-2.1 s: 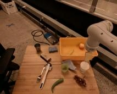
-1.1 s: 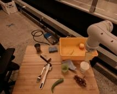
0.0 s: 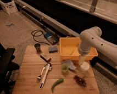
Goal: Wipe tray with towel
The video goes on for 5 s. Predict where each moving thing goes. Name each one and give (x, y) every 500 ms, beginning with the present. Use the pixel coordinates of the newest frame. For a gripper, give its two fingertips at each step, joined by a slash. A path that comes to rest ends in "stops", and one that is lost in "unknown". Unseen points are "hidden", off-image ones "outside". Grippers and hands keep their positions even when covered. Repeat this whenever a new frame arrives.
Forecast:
grey-blue towel: (70, 65) (70, 65) (70, 65) (70, 65) (70, 65) (70, 65) (70, 65) (69, 65) (71, 63) (74, 59) (78, 53)
robot's right gripper: (80, 64)/(78, 52) (75, 70)/(73, 57) (74, 73)/(71, 60) (73, 74)/(71, 62) (73, 75)/(72, 64) (74, 74)/(73, 63) (73, 73)/(73, 64) (70, 72)/(70, 67) (72, 68)/(72, 67) (75, 64)/(76, 64) (82, 59)/(82, 58)

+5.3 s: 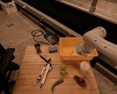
grey-blue towel: (81, 49) (81, 47) (77, 44) (75, 43) (76, 42) (76, 43) (74, 47) (73, 48) (73, 47) (73, 46) (73, 48)
robot's right gripper: (83, 55)/(83, 54) (82, 53)/(82, 52) (78, 49)/(78, 48) (75, 47)/(75, 47) (77, 46)/(77, 46) (77, 48)/(77, 47) (74, 51)/(75, 51) (74, 53)/(74, 53) (76, 51)/(76, 51) (73, 50)/(73, 49) (74, 54)/(74, 53)

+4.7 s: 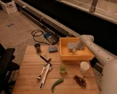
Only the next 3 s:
grey-blue towel: (72, 46) (74, 49) (73, 47) (72, 45) (75, 47) (76, 45) (75, 43)
robot's right gripper: (73, 51)/(73, 51) (75, 54)/(76, 53) (76, 49)/(76, 48) (73, 48)/(73, 48) (76, 52)/(76, 52) (79, 50)/(79, 49) (76, 47)/(76, 47)

